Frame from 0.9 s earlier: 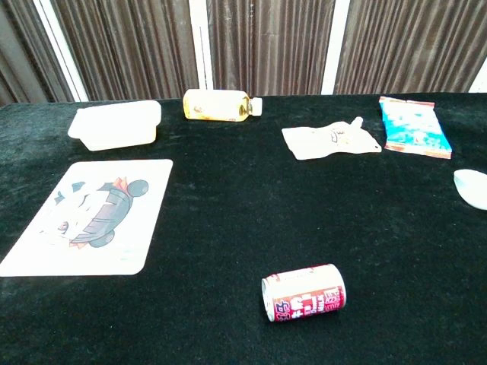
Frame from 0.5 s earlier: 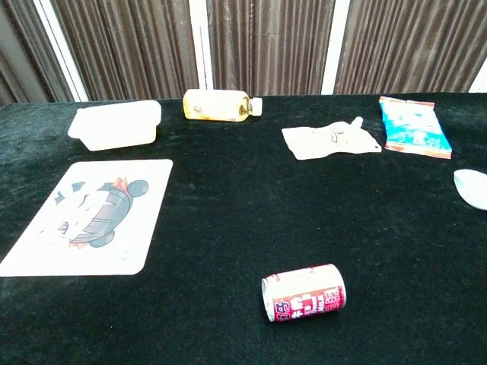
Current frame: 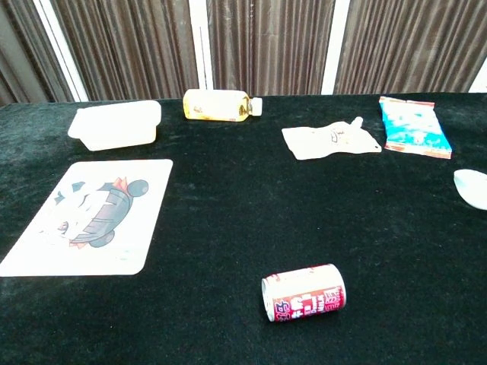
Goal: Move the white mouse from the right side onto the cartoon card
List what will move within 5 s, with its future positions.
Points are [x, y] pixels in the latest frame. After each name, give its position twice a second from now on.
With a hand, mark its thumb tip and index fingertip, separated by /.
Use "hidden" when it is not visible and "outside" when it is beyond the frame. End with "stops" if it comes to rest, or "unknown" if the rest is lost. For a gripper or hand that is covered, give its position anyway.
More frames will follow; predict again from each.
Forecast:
white computer mouse: [478, 189] [478, 189] [478, 189] [478, 189] [478, 189] [473, 194] [462, 192] [390, 174] [298, 185] [277, 210] [267, 221]
right robot hand: outside [485, 182]/[435, 142] [485, 187]/[443, 155] [485, 191]/[441, 164] [485, 190]/[424, 160] [485, 196]/[444, 179] [485, 196]/[438, 179] [418, 180]/[365, 162] [326, 185]/[269, 177] [309, 206]/[228, 194] [368, 181]/[285, 137]

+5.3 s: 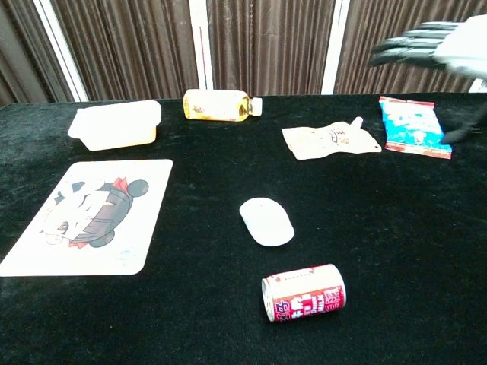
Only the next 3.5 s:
white computer mouse: [267, 221] [267, 221] [267, 221] [268, 221] [261, 216] [199, 200] [101, 198] [66, 215]
left robot hand: outside [48, 195]/[125, 100] [202, 226]/[289, 171] [242, 240]/[308, 210] [241, 232]/[284, 220] [178, 210]/[221, 206] [81, 202]/[121, 203] [44, 217]/[85, 217]

